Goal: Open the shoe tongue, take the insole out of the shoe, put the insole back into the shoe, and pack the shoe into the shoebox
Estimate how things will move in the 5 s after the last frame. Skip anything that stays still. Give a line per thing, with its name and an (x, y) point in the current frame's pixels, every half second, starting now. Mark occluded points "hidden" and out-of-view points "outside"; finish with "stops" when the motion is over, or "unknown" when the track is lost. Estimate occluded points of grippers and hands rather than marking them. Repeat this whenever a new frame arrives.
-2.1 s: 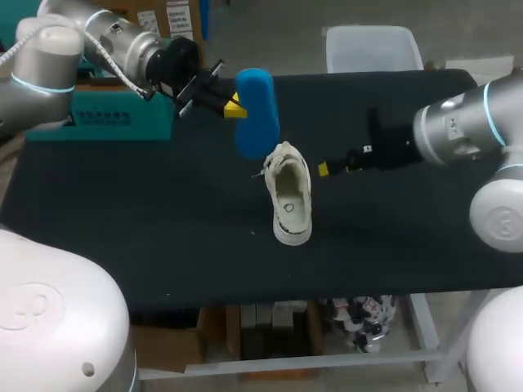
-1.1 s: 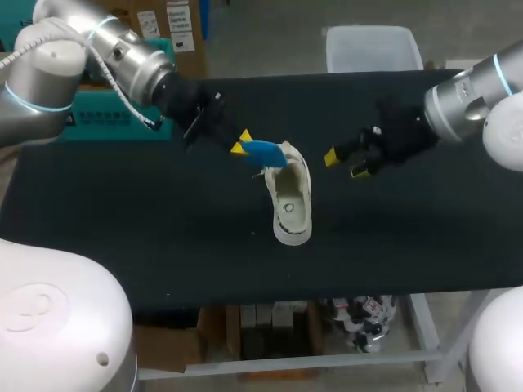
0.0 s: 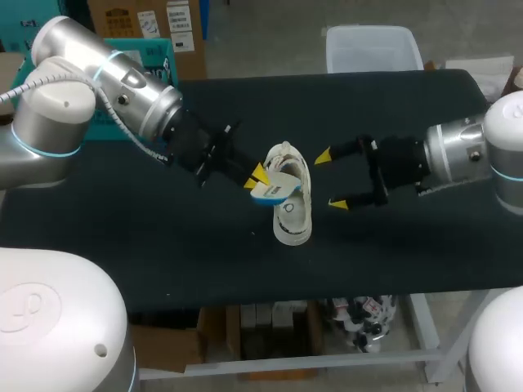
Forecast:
blue and white insole: (276, 188) (279, 195) (281, 198) (283, 200) (285, 200) (284, 201) (288, 212) (286, 216) (291, 219) stops
robot's left gripper: (263, 180) (266, 188) (267, 190) (268, 194) (271, 194) (271, 192) (259, 174) (261, 152) (271, 138) (278, 137) (279, 135)
robot's right gripper: (329, 183) (328, 188) (313, 188) (305, 191) (303, 195) (301, 194) (304, 198) (302, 202) (307, 205) stops

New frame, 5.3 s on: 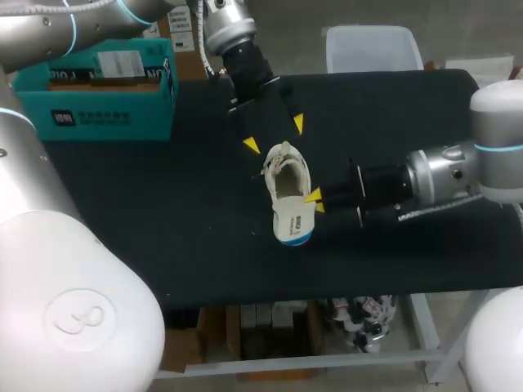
blue and white insole: (294, 220) (294, 216) (295, 212) (296, 207) stops
robot's left gripper: (279, 136) (277, 132) (265, 155) (264, 161) (265, 195) (263, 196) (266, 199) (269, 198) (276, 197) stops
robot's right gripper: (311, 205) (309, 202) (311, 197) (313, 192) (311, 192) (307, 195) stops

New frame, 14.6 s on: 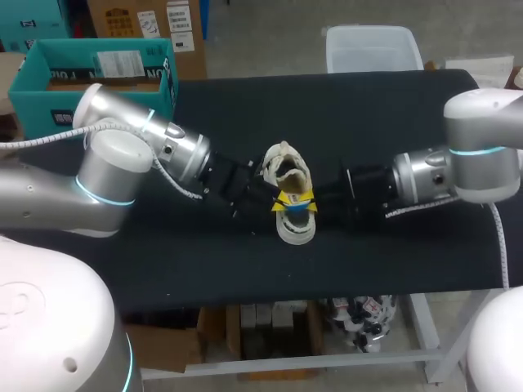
robot's left gripper: (286, 202) (287, 201) (288, 202) (278, 197) (257, 180) (224, 167) (213, 163) (194, 152) (201, 147) (193, 147) (182, 149)
robot's right gripper: (305, 203) (304, 202) (305, 209) (305, 209) (308, 211) (306, 214) (308, 209) (309, 198) (307, 201) (309, 208) (303, 214)

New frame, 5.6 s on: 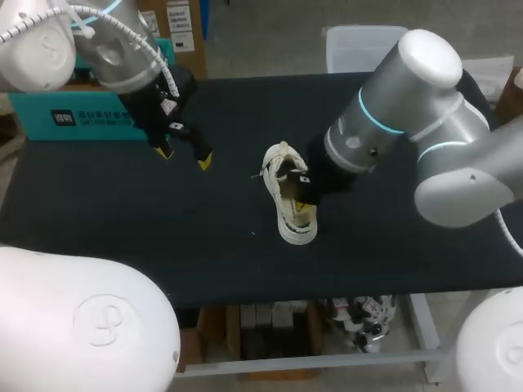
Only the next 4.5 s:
robot's left gripper: (185, 154) (185, 154) (185, 154) (185, 154) (198, 165) (220, 181) (246, 188) (262, 193) (270, 191) (276, 188)
robot's right gripper: (304, 204) (327, 188) (351, 173) (352, 167) (360, 160) (374, 159) (371, 153) stops

